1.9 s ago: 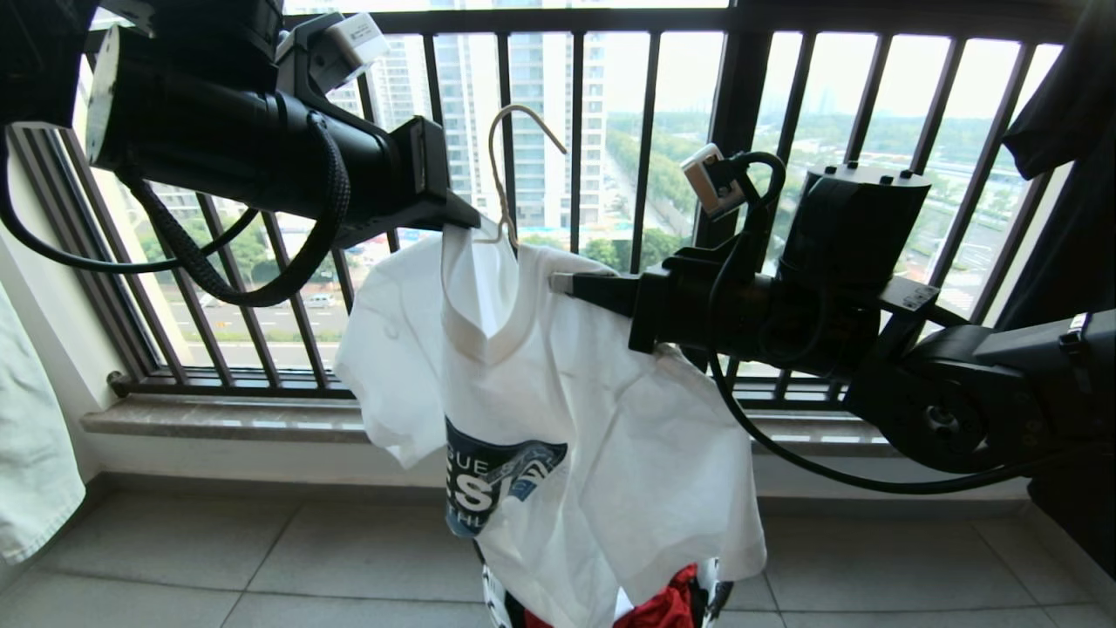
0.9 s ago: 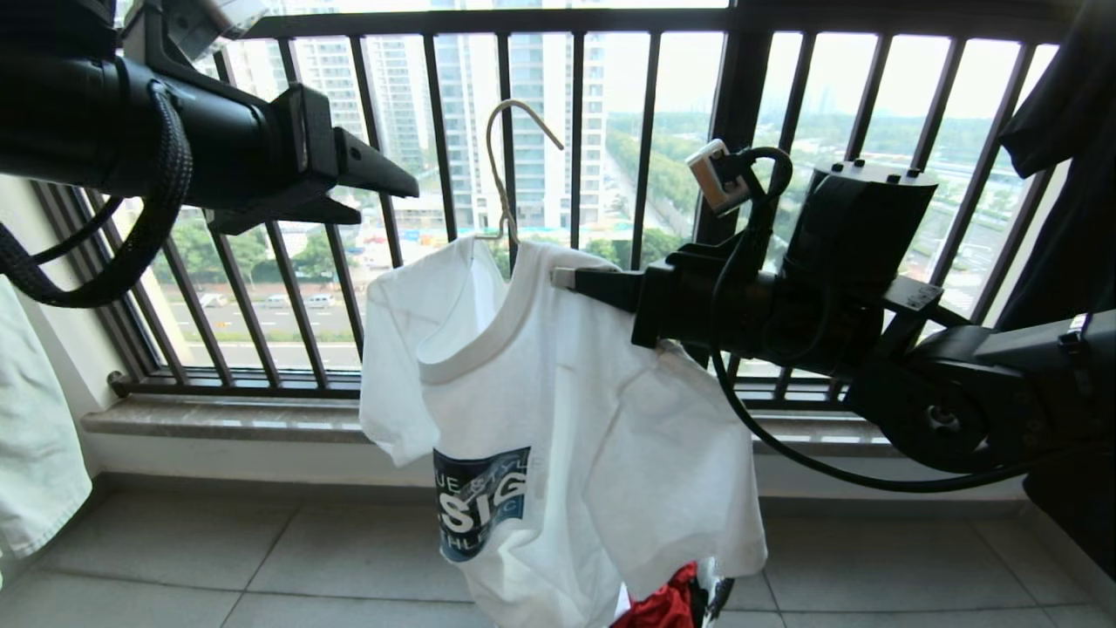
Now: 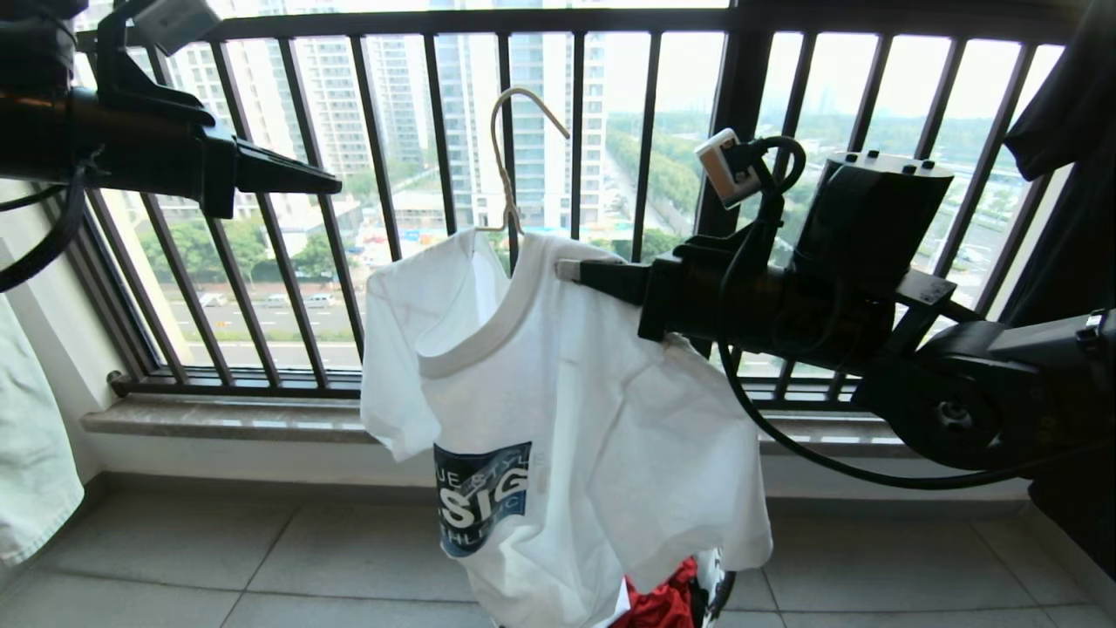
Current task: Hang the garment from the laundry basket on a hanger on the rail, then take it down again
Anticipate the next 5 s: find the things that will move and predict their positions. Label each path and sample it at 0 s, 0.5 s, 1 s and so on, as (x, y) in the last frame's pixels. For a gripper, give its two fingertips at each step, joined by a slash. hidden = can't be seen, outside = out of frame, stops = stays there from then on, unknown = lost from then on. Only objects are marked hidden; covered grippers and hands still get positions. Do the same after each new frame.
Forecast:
white printed T-shirt: (565, 434) (565, 434) (565, 436) (568, 441) (570, 464) (571, 476) (575, 490) (584, 494) (589, 496) (589, 497) (577, 499)
thin beige wire hanger: (523, 258) (523, 258) (523, 260) (520, 263) (518, 283) (514, 294) (510, 309) (511, 310) (513, 312) (514, 315) (527, 328)
robot's left gripper: (338, 181)/(343, 186) (386, 212)/(401, 239) (406, 223)/(418, 256) (426, 254)/(434, 288) (413, 272)/(415, 309) (416, 307)/(409, 362) (437, 331)/(427, 395) (443, 337)/(435, 399) (449, 338)/(442, 397) (449, 353)/(446, 375) (449, 358)/(448, 365)
robot's right gripper: (563, 271)/(566, 271) (562, 271)/(565, 271) (563, 272)/(565, 272) (562, 277)/(564, 277) (566, 297)/(567, 296) (559, 309)/(560, 307) (560, 319)/(561, 318) (564, 319)/(565, 317) stops

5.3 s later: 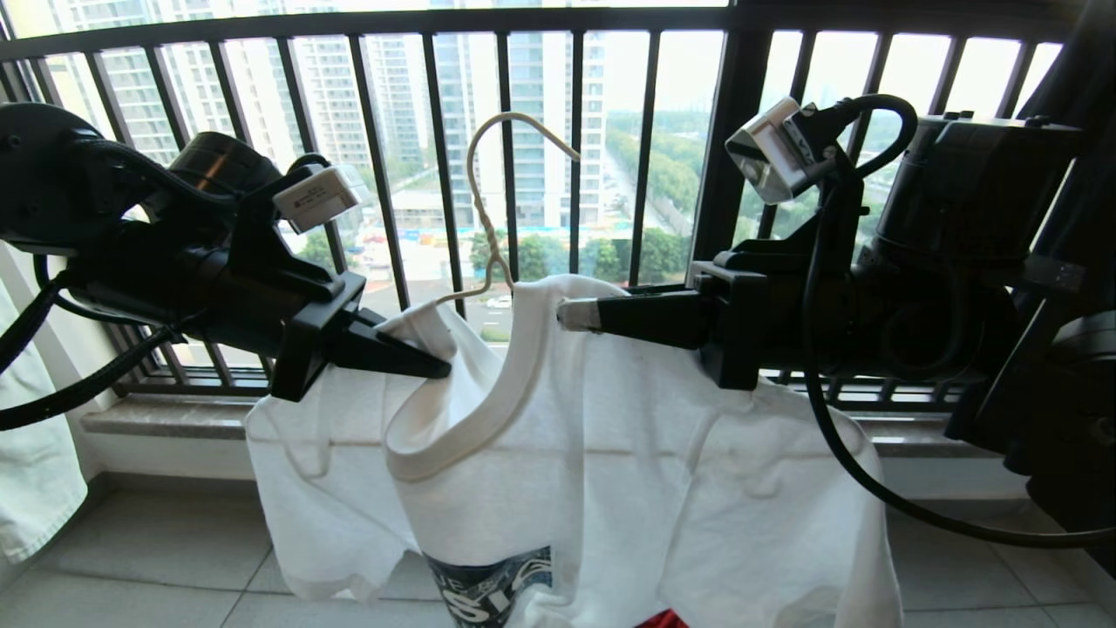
white printed T-shirt: (570, 501) (546, 495) (536, 487) (540, 477) (528, 469) (500, 461) (443, 452) (406, 460) (373, 469) (359, 483) (350, 501)
thin beige wire hanger: (534, 335) (525, 326) (519, 316) (514, 305) (502, 295) (478, 282) (424, 272) (391, 279) (361, 286) (349, 295) (338, 312)
robot's left gripper: (448, 357)/(447, 363) (445, 352)/(444, 357) (452, 350)/(450, 355) (444, 347)/(442, 351) (435, 341)/(433, 345) (423, 325)/(421, 328) (375, 310)/(374, 311) (341, 316)/(340, 318) (320, 330)/(318, 332) (304, 328)/(302, 330) (288, 339)/(286, 342)
robot's right gripper: (563, 318)/(570, 308) (555, 319)/(573, 299) (570, 281)/(595, 269) (590, 242)/(620, 238) (620, 212)/(649, 213) (661, 183)/(671, 186) (761, 221)/(763, 222) (783, 253)/(784, 253) (783, 254)/(784, 254) (792, 246)/(793, 246) (800, 231)/(801, 231)

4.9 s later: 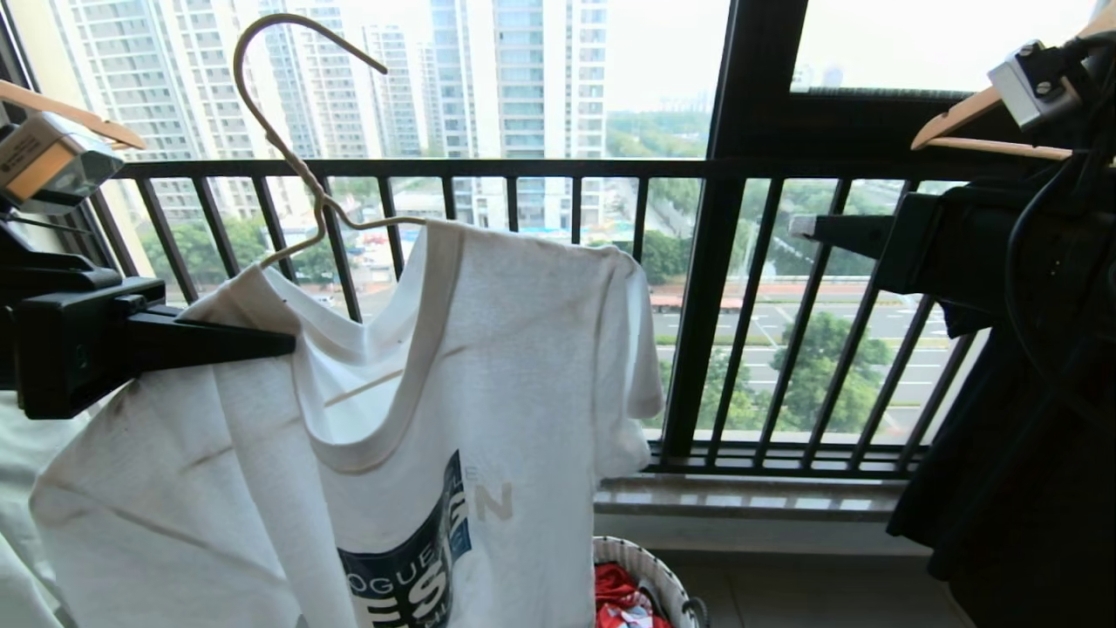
white printed T-shirt: (349, 494) (352, 520) (355, 546) (384, 576) (391, 585) (380, 586) (330, 557) (299, 521) (288, 489) (286, 461) (293, 444)
thin beige wire hanger: (340, 302) (332, 342) (324, 382) (324, 430) (324, 445) (321, 447) (298, 401) (270, 351) (246, 311) (242, 277) (261, 262)
robot's left gripper: (291, 334)/(289, 337) (277, 366)/(274, 370) (255, 425)/(252, 431) (242, 489)/(237, 498) (235, 506)/(230, 516) (236, 506)/(231, 515) (229, 448)/(227, 454) (213, 403)/(213, 408) (193, 361)/(194, 365) (194, 312)/(196, 314) (221, 292)/(223, 294)
robot's right gripper: (797, 231)/(798, 232) (804, 230)/(805, 230) (820, 240)/(821, 240) (880, 248)/(881, 248) (902, 240)/(903, 240) (918, 235)/(919, 235) (911, 236)/(912, 235) (899, 241)/(900, 240) stops

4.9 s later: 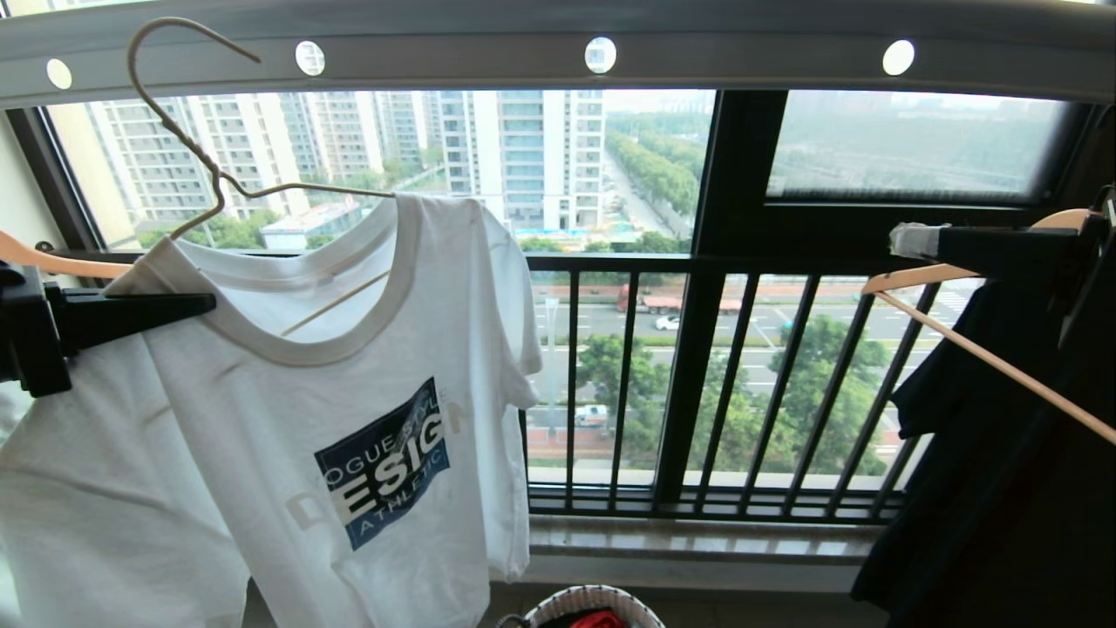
white printed T-shirt: (288, 447) (307, 436) (323, 435) (336, 439) (349, 442) (350, 447) (348, 453) (322, 460) (321, 459) (319, 457) (307, 462)
thin beige wire hanger: (253, 263) (283, 257) (303, 260) (319, 268) (334, 275) (337, 279) (335, 280) (318, 284) (314, 282) stops
robot's left gripper: (210, 296)/(213, 297) (249, 284)/(251, 286) (256, 268)/(260, 270) (285, 278)/(289, 280) (289, 281)/(307, 289) (275, 310)/(314, 328) (243, 390)/(291, 419) (154, 447)/(224, 467) (37, 474)/(116, 487) outside outside

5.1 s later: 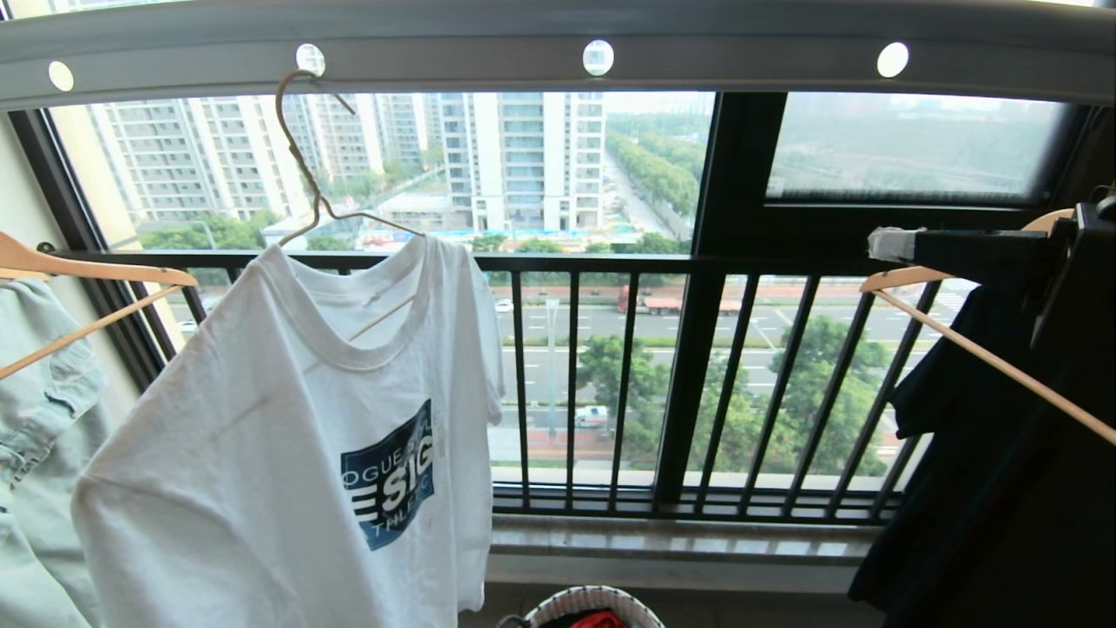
white printed T-shirt: (305, 462) (336, 459) (346, 460) (336, 458) (316, 454) (327, 451) (336, 454) (344, 459) (331, 469) (302, 481) (340, 472)
thin beige wire hanger: (309, 284) (335, 281) (338, 281) (328, 280) (312, 279) (321, 276) (325, 281) (326, 290) (314, 297) (302, 302) (326, 295)
robot's left gripper: outside outside outside (129, 583)/outside (192, 549)/(240, 584) (243, 581)/(245, 583) outside outside outside outside outside
robot's right gripper: (876, 249)/(876, 249) (851, 263)/(852, 262) (837, 274)/(838, 273) (835, 276)/(836, 276) (834, 276)/(835, 275) (840, 268)/(841, 268) (841, 268)/(841, 267) (840, 268)/(841, 268) (840, 268)/(841, 268) (841, 266)/(841, 266) (831, 272)/(833, 271)

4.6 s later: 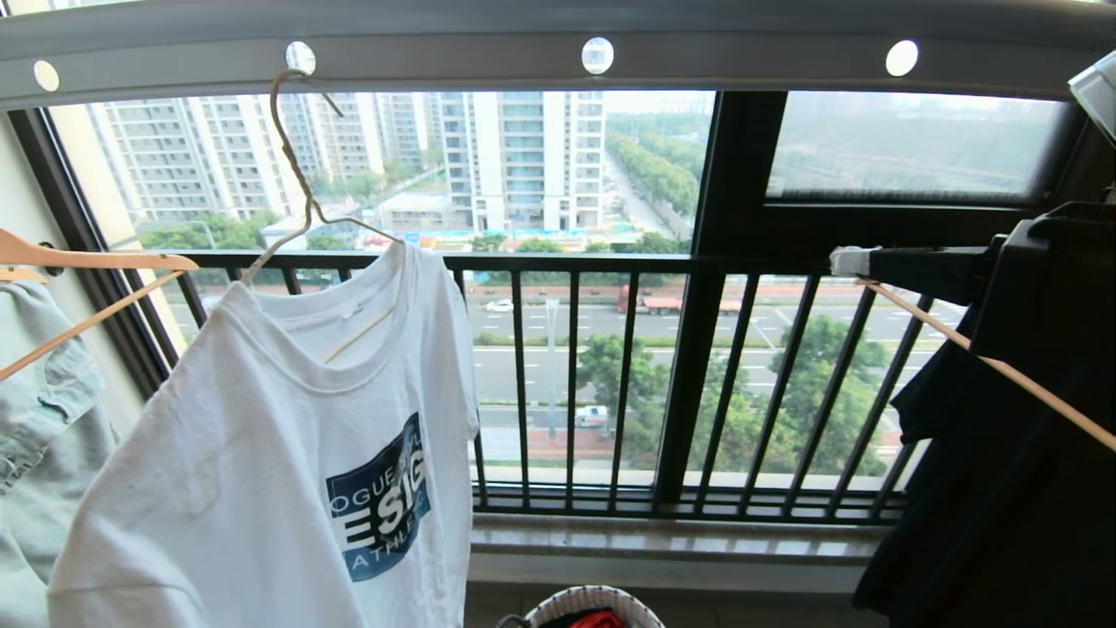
white printed T-shirt: (296, 483) (351, 469) (399, 457) (406, 460) (413, 463) (422, 457) (441, 449) (441, 439) (452, 427) (461, 450) (457, 451)
thin beige wire hanger: (300, 304) (333, 293) (361, 285) (358, 286) (356, 287) (361, 282) (376, 278) (385, 269) (399, 262) (403, 271) (395, 273)
robot's right gripper: (840, 266)/(840, 266) (829, 274)/(829, 273) (804, 284)/(805, 284) (809, 284)/(810, 284) (822, 292)/(823, 291) (1001, 346)/(1003, 345) outside outside outside outside outside

